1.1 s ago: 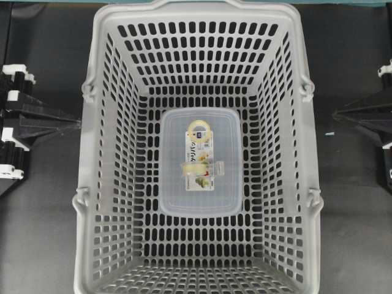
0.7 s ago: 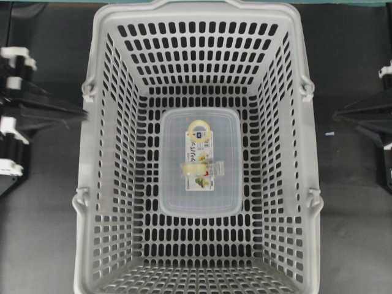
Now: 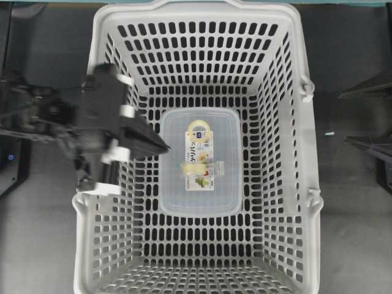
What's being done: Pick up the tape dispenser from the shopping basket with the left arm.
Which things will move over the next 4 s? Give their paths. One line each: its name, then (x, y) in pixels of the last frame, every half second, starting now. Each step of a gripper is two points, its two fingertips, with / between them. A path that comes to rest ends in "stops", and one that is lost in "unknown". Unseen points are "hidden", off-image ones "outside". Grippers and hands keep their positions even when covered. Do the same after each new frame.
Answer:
clear tape dispenser with yellowish tape: (202, 169) (202, 169) (202, 169) (203, 161) (204, 153) (205, 148) stops
left gripper: (170, 147)/(169, 151) (191, 146)/(189, 185) (197, 150)/(195, 180) (197, 145)/(195, 172) (197, 141)/(195, 164) (197, 138)/(195, 160) stops
right gripper: (339, 96)/(345, 140) (339, 100)/(345, 141) (339, 103)/(345, 145) (341, 103)/(348, 145) (344, 103)/(351, 145) stops

